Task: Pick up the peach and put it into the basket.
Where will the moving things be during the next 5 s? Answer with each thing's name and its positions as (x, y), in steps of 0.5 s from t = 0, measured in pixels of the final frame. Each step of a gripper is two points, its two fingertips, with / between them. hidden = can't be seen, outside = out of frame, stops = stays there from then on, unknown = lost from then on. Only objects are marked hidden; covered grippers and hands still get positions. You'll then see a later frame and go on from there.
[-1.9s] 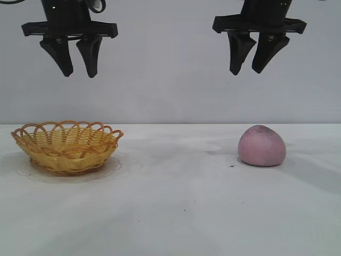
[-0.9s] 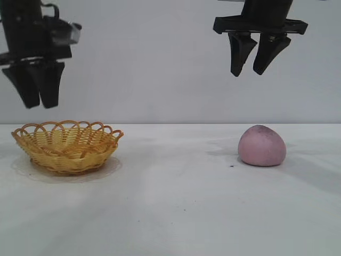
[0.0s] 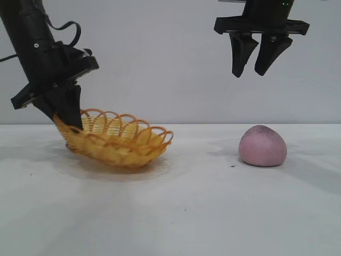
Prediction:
yellow woven basket: (113, 140) (146, 141) (146, 151) stops
pink peach: (262, 147) (262, 147) (262, 147) (262, 147) (262, 147) (262, 147) (262, 147) (262, 147) (262, 147) (235, 107) (189, 71)
left gripper: (71, 133)/(78, 131) (93, 154)/(101, 143) (84, 162)/(110, 142) (45, 114)/(73, 101) (3, 111)/(9, 109) outside outside outside outside outside outside
right gripper: (237, 77)/(261, 75) (238, 77)/(261, 75) (237, 77)/(261, 76) (237, 77)/(261, 76) (237, 79)/(261, 78) (237, 79)/(261, 78) (237, 79)/(261, 78) (238, 80)/(262, 79) (250, 109)/(275, 108) (229, 87)/(247, 85) (186, 60)/(197, 56)

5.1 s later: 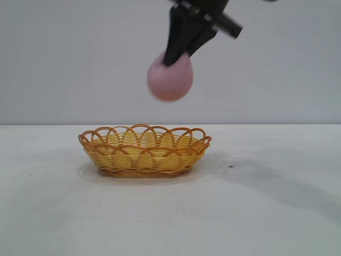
pink peach: (170, 76) (157, 120) (152, 143) stops
right gripper: (167, 65)/(178, 60) (145, 100)/(170, 101) (139, 59)/(172, 69) (278, 83)/(311, 82) (297, 113)/(333, 113) (316, 105)/(340, 105) outside outside outside outside outside

